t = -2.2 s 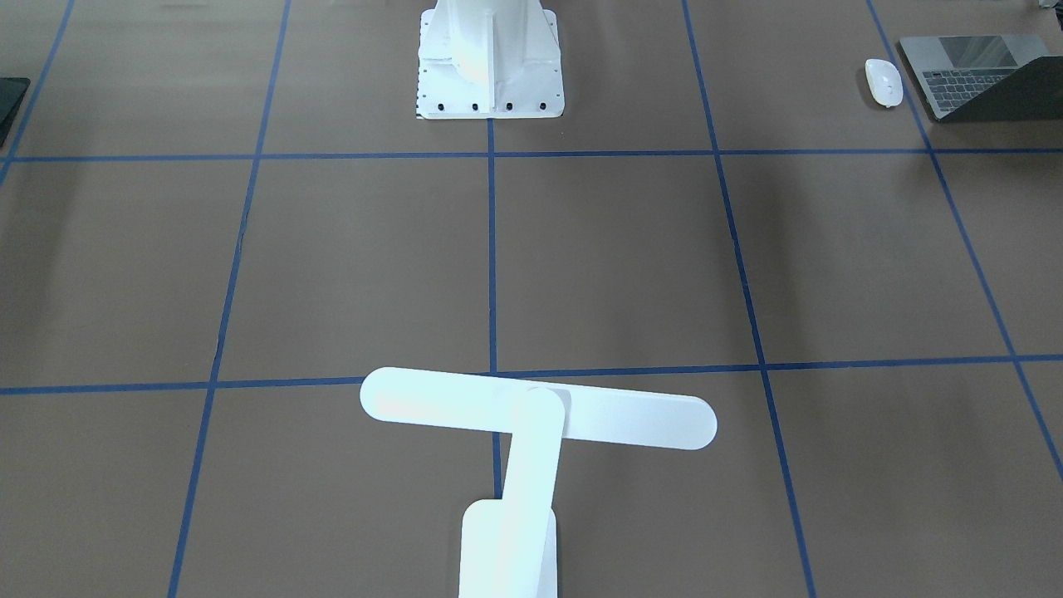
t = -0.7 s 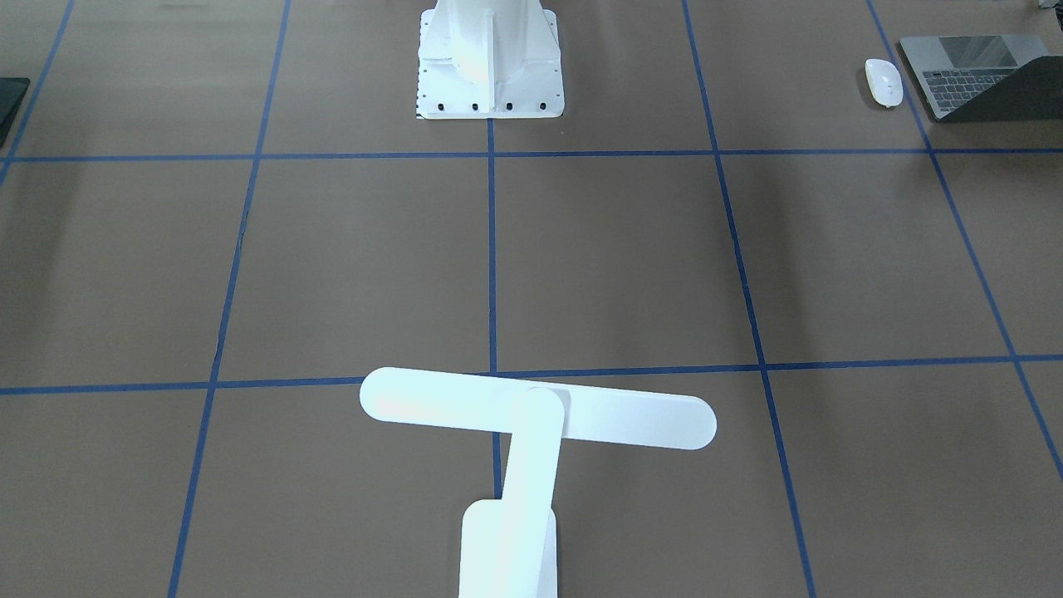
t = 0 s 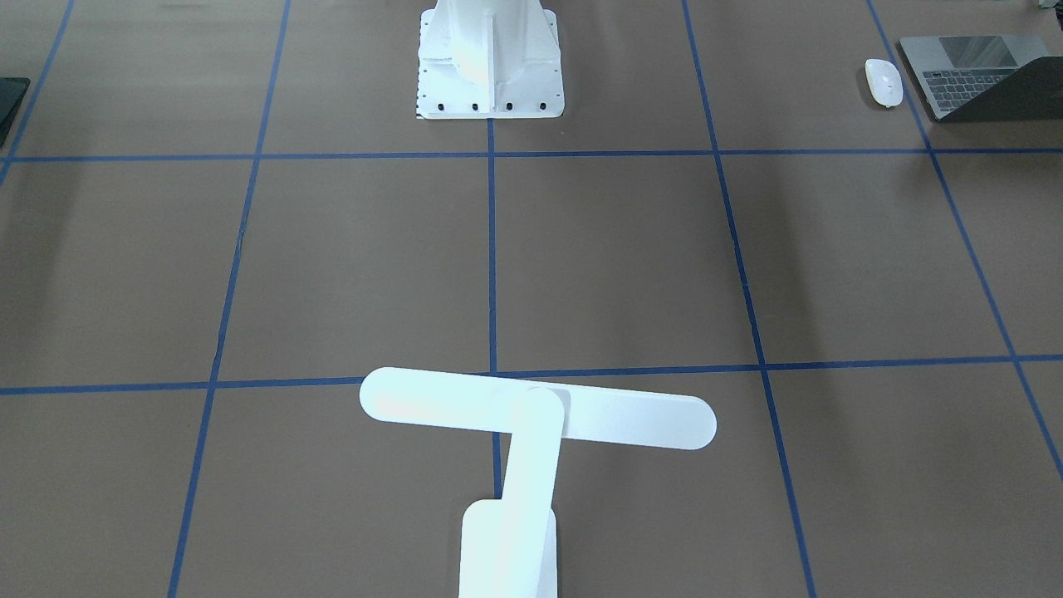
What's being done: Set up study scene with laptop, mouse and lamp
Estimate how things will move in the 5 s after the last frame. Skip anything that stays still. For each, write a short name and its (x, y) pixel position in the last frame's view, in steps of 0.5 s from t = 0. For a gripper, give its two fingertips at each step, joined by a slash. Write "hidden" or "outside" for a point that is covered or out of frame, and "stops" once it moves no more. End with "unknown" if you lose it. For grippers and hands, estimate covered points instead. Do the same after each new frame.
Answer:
grey laptop: (990, 78) (990, 78) (990, 78) (990, 78) (990, 78) (990, 78) (990, 78) (990, 78) (993, 81) (999, 87) (1015, 118)

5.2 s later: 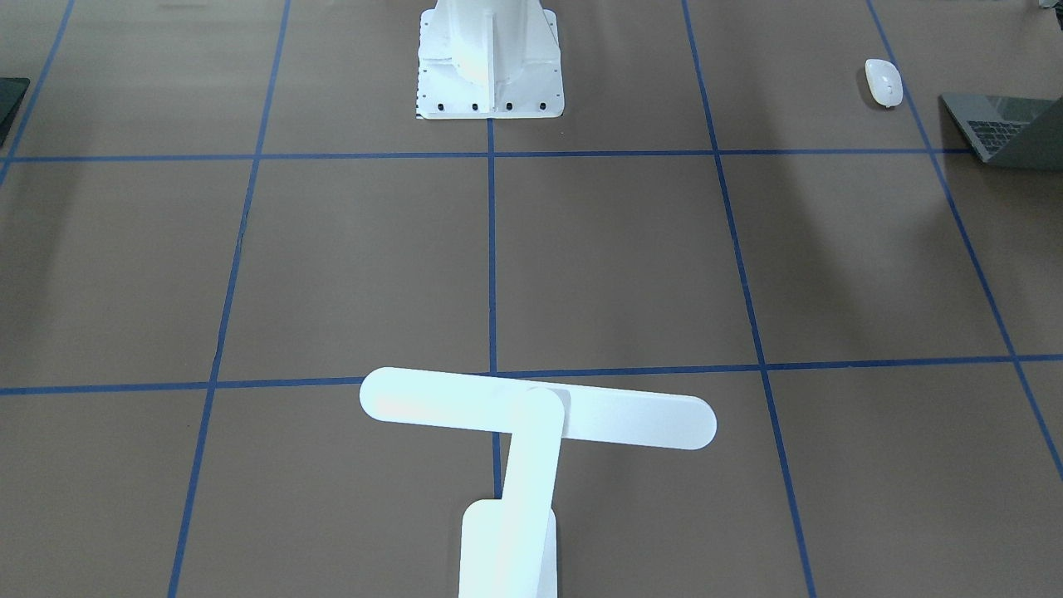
grey laptop: (1023, 133) (1014, 207) (948, 238) (877, 265) (808, 289) (746, 303) (684, 317) (637, 328) (628, 332) (622, 333) (616, 333)
robot's left gripper: outside outside outside (1015, 244)/(1015, 247) (849, 257)/(850, 261) (724, 266)/(725, 269) (679, 302)/(679, 305) (653, 325)/(653, 328) (641, 347)/(641, 350) (643, 361)/(644, 364) (642, 371)/(643, 374)

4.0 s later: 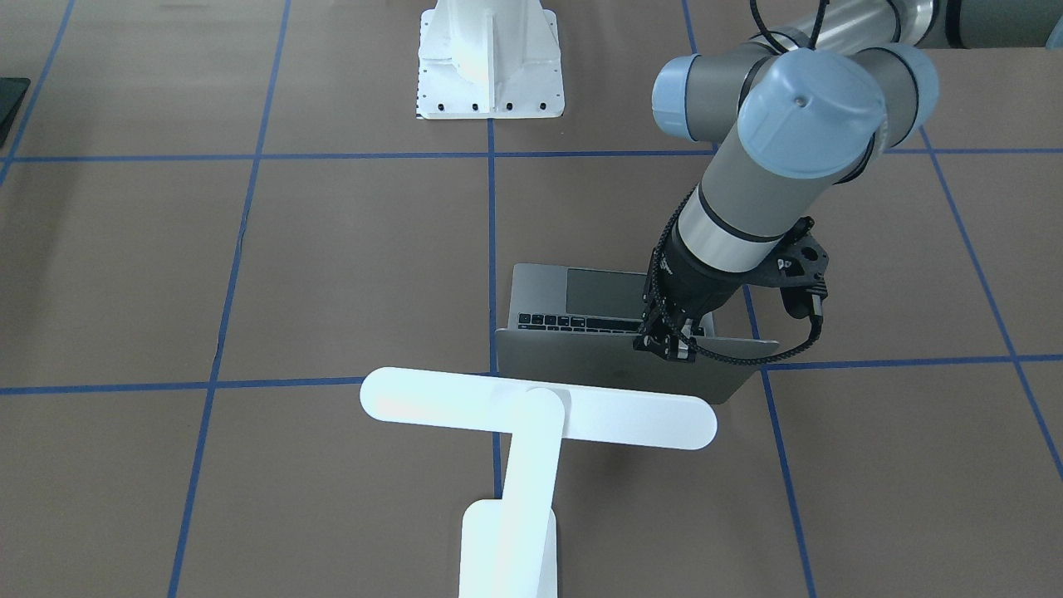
robot's left gripper: (641, 349)/(641, 352) (643, 362)/(644, 365) (643, 372)/(643, 375) (641, 365)/(647, 390) (642, 329)/(659, 400) (710, 274)/(711, 336) (842, 244)/(821, 285) (1004, 245)/(967, 273) outside/(1057, 271) outside outside

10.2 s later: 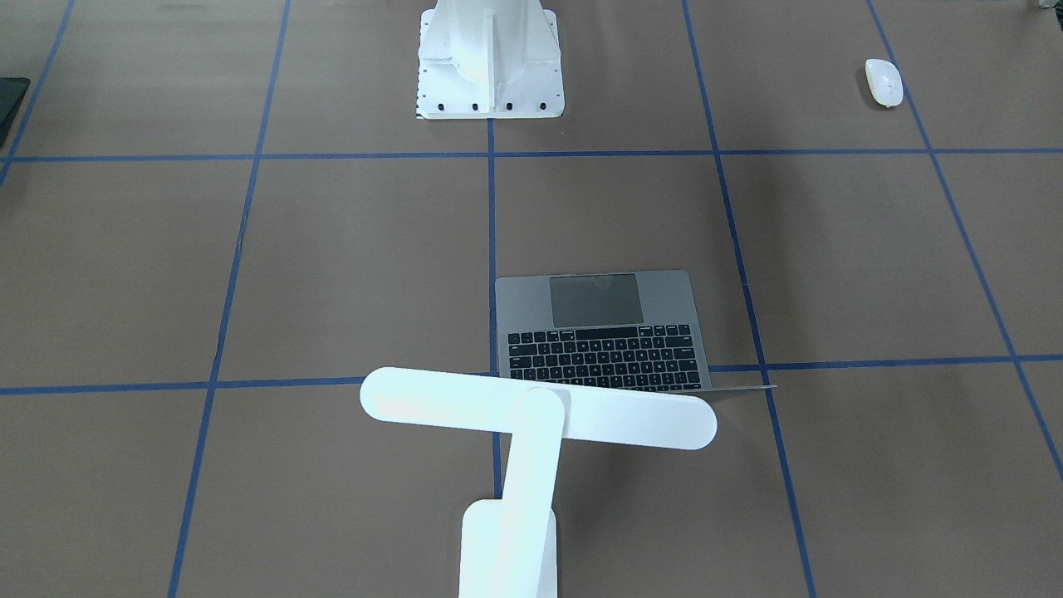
black mouse pad: (10, 106) (11, 104) (13, 105) (25, 137) (33, 207) (49, 270) (111, 294) (173, 318) (260, 314) (356, 299) (380, 296)
robot's right gripper: outside outside outside outside outside outside (34, 251)/(34, 251) (155, 281)/(155, 281) (271, 287)/(271, 287) (358, 269)/(358, 269) (385, 268)/(385, 267)

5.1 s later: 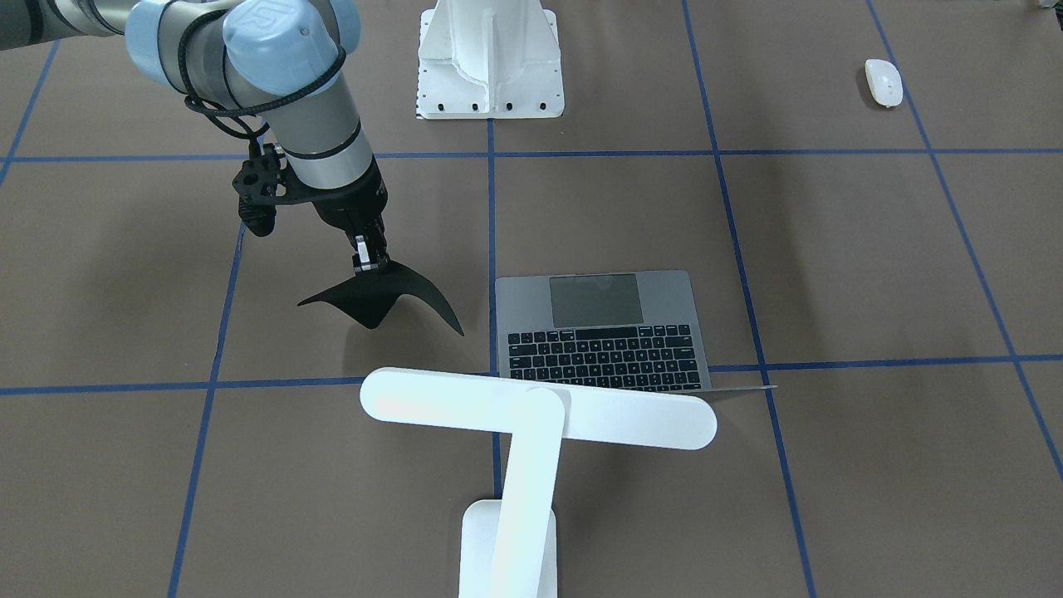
black mouse pad: (382, 296) (382, 313) (382, 329) (382, 346) (386, 347) (389, 349) (394, 351) (414, 360) (415, 364) stops
robot's right gripper: (385, 274)/(385, 273) (395, 326)/(395, 326) (390, 369)/(390, 369) (365, 383)/(365, 383) (351, 389)/(351, 389) (382, 380)/(382, 380) (422, 379)/(422, 379) (429, 385)/(429, 384) (428, 396)/(426, 373) (437, 402)/(414, 356) (394, 391)/(342, 366)

